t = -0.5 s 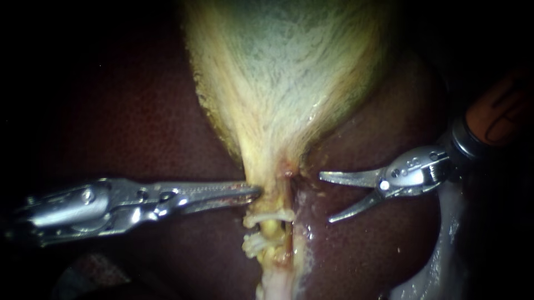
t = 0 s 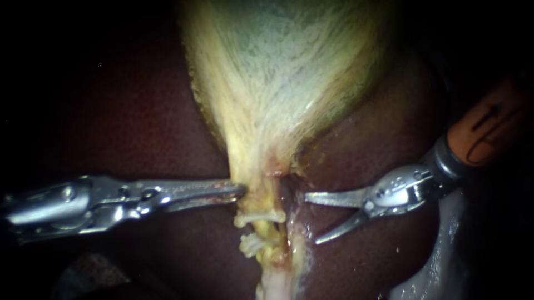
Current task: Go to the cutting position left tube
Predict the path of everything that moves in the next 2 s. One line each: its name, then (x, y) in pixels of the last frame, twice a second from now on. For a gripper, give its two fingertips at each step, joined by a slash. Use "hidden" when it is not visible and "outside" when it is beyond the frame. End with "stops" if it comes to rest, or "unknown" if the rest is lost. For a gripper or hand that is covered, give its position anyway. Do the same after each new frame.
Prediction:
yellowish tube with white clips: (264, 226) (256, 223) (251, 225) (249, 228) (247, 230)
left gripper: (247, 188)/(244, 194) (233, 182)/(230, 188) (228, 182)/(225, 188) (230, 187)/(227, 192) (232, 187)/(229, 193)
right gripper: (305, 197)/(315, 242) (270, 218)/(277, 261) (256, 227)/(256, 267) (255, 228)/(246, 265) (233, 252)/(224, 270)

